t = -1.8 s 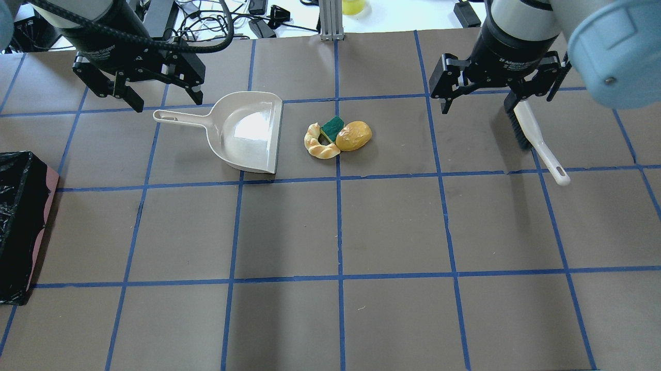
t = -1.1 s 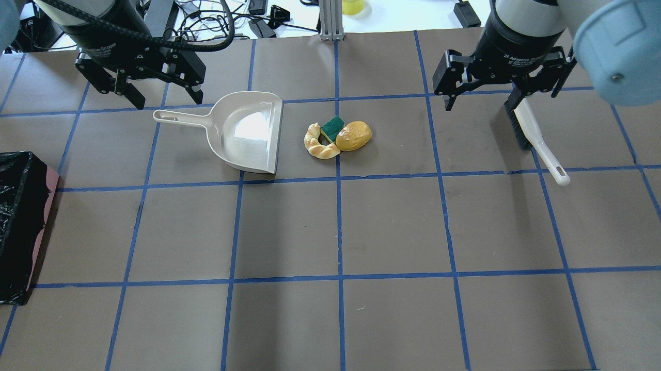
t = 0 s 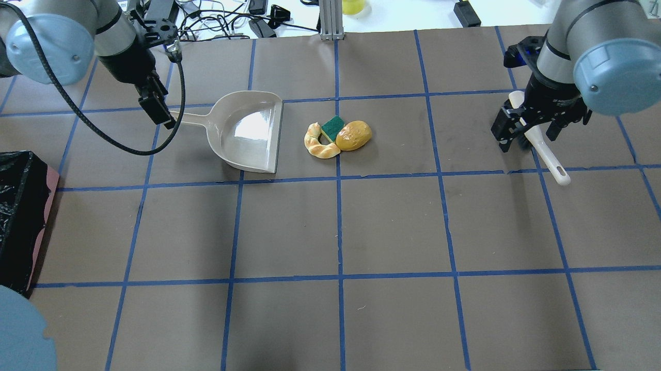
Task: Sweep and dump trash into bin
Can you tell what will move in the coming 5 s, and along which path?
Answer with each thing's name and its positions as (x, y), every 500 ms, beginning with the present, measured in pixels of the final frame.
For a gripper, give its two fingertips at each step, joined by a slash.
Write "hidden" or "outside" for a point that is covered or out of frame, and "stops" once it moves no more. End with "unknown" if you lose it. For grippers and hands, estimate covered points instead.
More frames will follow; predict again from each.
white hand brush with black bristles: (534, 135) (534, 135) (534, 135) (533, 134) (532, 133) (530, 132) (503, 137) (468, 144) (419, 151) (388, 153) (370, 155)
robot's left gripper: (165, 98)/(173, 128) (170, 99)/(163, 130) (175, 106)/(168, 135) (178, 107)/(173, 134) (180, 114)/(175, 135) (179, 115)/(175, 136) (179, 113)/(176, 133) (180, 118)/(179, 128) stops
robot's right gripper: (505, 148)/(549, 138) (533, 151)/(571, 140) (538, 164)/(573, 153) (541, 174)/(572, 165) (547, 175)/(565, 170) (552, 168)/(563, 165) (521, 170)/(534, 168) (456, 181)/(469, 181) (405, 190)/(418, 190) (386, 192)/(399, 193) (368, 193)/(380, 194)

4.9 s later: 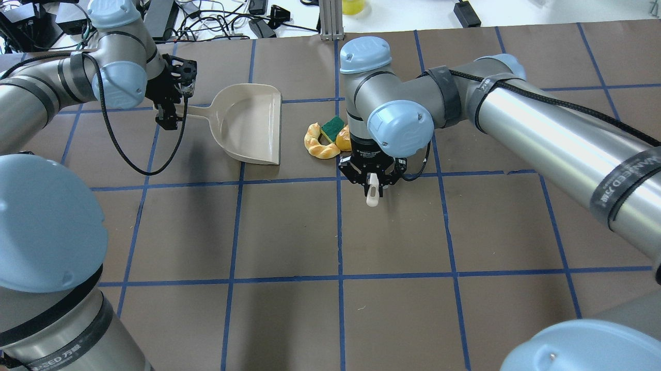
white hand brush with black bristles: (372, 155) (359, 156) (335, 157) (310, 158) (287, 159) (265, 157) (255, 151) (291, 134) (402, 107) (459, 113) (515, 119)
croissant: (319, 143) (314, 145) (299, 147) (282, 149) (266, 149) (255, 149) hidden (246, 144) (252, 144) stops
green and yellow sponge: (332, 130) (328, 131) (310, 132) (291, 134) hidden hidden hidden (237, 130) stops
yellow potato: (352, 137) (346, 138) hidden hidden hidden hidden hidden (252, 110) (256, 107) stops
robot's right gripper: (370, 193)/(382, 194) (356, 196)/(367, 197) (340, 195)/(351, 196) (316, 197)/(327, 199) (283, 198)/(294, 199) (264, 196)/(275, 197) (249, 193)/(260, 193) (292, 171)/(304, 171) (397, 149)/(409, 149) (517, 148)/(530, 147) (555, 155)/(567, 153)

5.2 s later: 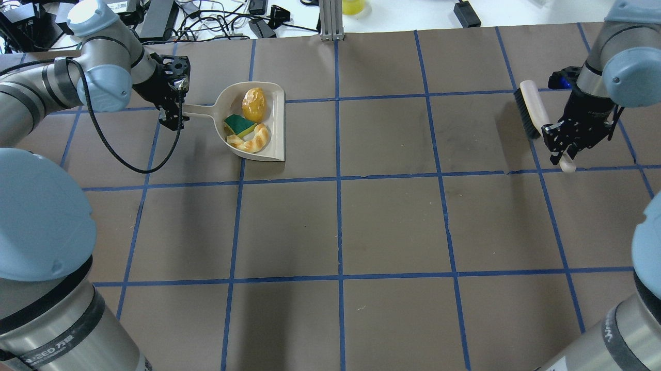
beige dustpan: (243, 120) (240, 115) (232, 106) (185, 99) (139, 93) (94, 99) (52, 129) (9, 160) hidden hidden hidden
white hand brush with black bristles: (540, 122) (538, 131) (536, 138) stops
croissant: (250, 140) (248, 136) (241, 126) (196, 121) (151, 116) (121, 112) hidden hidden hidden hidden hidden
green and yellow sponge: (240, 126) (238, 122) (229, 115) (183, 109) (137, 104) (105, 100) hidden hidden hidden hidden hidden
yellow potato: (254, 104) (252, 100) (241, 91) (197, 82) (153, 74) (123, 68) hidden hidden hidden hidden hidden
robot's left gripper: (189, 122)/(189, 124) (188, 120)/(188, 122) (182, 116)/(182, 118) (153, 103)/(154, 106) (74, 103)/(74, 106) outside outside outside outside outside outside
robot's right gripper: (555, 162)/(566, 161) (552, 174)/(564, 174) (549, 178)/(561, 177) (542, 179)/(563, 178) (541, 168)/(575, 166) (574, 119)/(623, 115) (541, 79)/(601, 77) (481, 82)/(543, 82) (465, 87)/(525, 87) (461, 82)/(520, 83) (464, 80)/(525, 80)

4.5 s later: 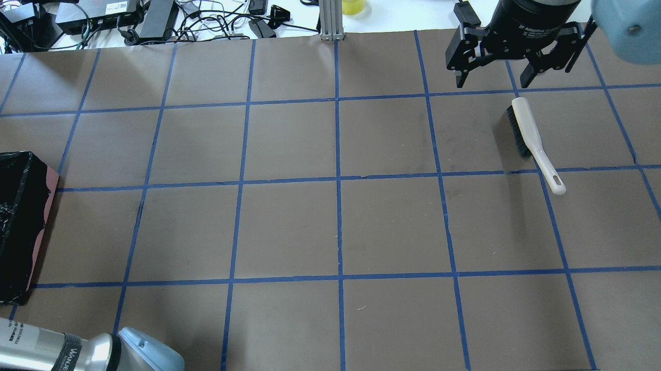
beige dustpan: hidden hidden hidden hidden hidden hidden hidden hidden hidden (3, 191) (12, 159)

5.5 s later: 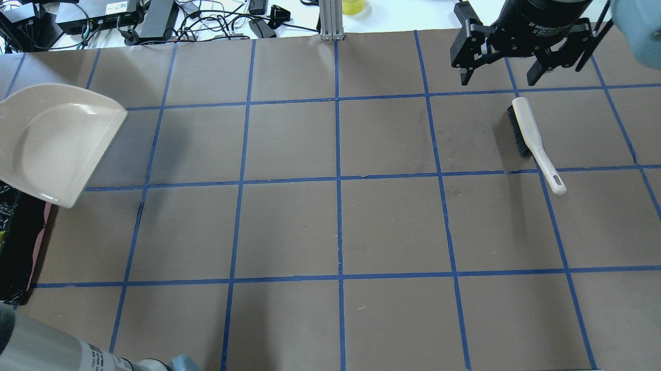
beige dustpan: (46, 137) (149, 116) (222, 111) (233, 121) (231, 125) (230, 127) (229, 128) (236, 126) (237, 130) stops
robot's left gripper: (23, 103)/(20, 106) (135, 95)/(134, 97) (173, 104)/(172, 106) (176, 117)/(175, 120) (172, 120)/(171, 123) (173, 122)/(173, 124) (173, 123)/(172, 125) (182, 121)/(181, 124) (184, 117)/(181, 129) (180, 97)/(178, 118) (175, 79)/(182, 100)

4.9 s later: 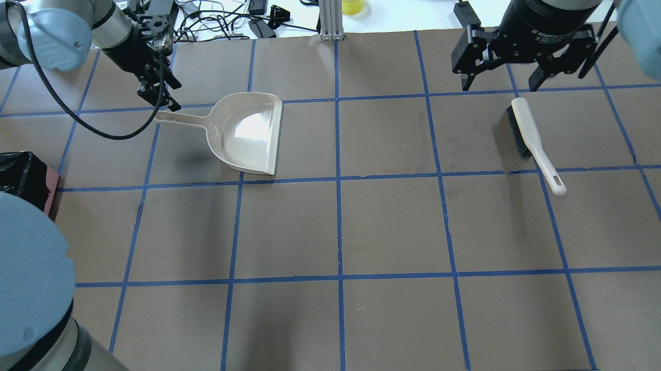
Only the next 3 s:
robot's left gripper: (177, 79)/(183, 101) (147, 93)/(170, 112) (116, 119)/(156, 130) (110, 133)/(154, 144) (118, 133)/(162, 142) (114, 135)/(167, 138) (112, 137)/(167, 138)

